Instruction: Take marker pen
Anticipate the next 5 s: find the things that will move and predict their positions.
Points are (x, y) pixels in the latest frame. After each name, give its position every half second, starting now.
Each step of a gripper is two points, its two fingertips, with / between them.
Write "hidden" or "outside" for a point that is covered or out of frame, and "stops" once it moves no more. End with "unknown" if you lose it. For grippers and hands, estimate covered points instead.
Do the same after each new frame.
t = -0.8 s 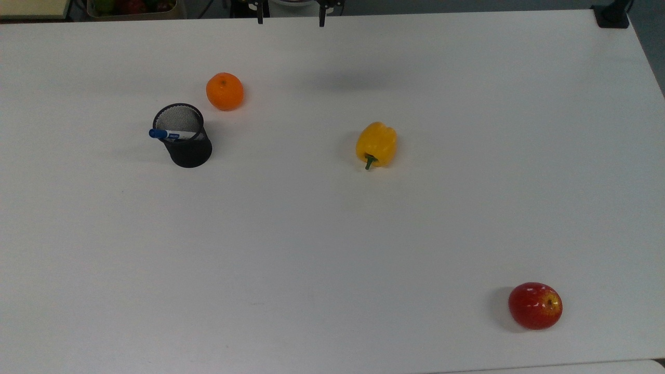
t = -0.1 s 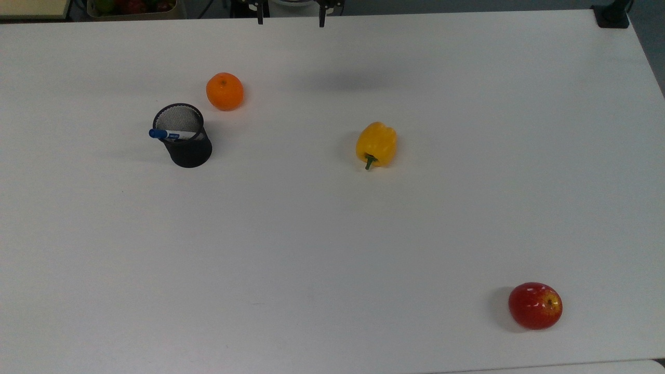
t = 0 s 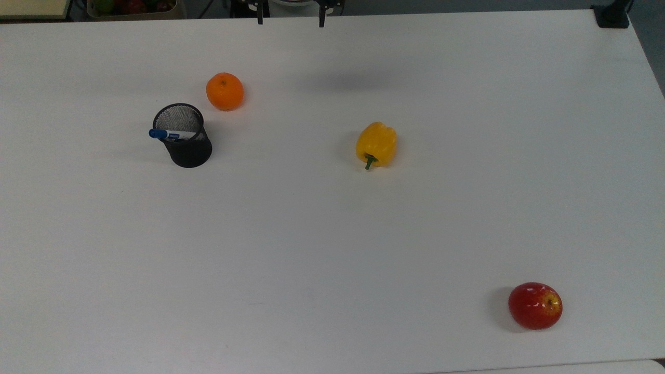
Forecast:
white marker pen with blue cap: (175, 135) (175, 135) (175, 135) (175, 135) (175, 135) (175, 135) (175, 135) (174, 136) (173, 134) (171, 131) (161, 119)
gripper: (263, 21)/(319, 24) (243, 23)/(298, 27) (205, 33)/(260, 41) (163, 59)/(215, 72) (140, 90)/(185, 108) (131, 122)/(166, 139) (146, 143)/(162, 151) (147, 143)/(160, 150) (150, 137)/(161, 143) (151, 137)/(159, 141) (135, 118)/(143, 122)

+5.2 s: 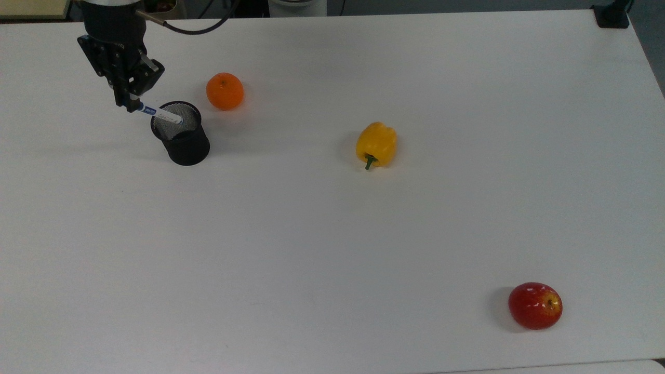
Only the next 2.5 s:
white marker pen with blue cap: (155, 112) (209, 106) (288, 83) (320, 104) (322, 131) (332, 146)
gripper: (125, 106)/(133, 110) (187, 105)/(196, 108) (283, 95)/(292, 96) (316, 115)/(325, 116) (308, 119)/(333, 120) (297, 115)/(345, 117)

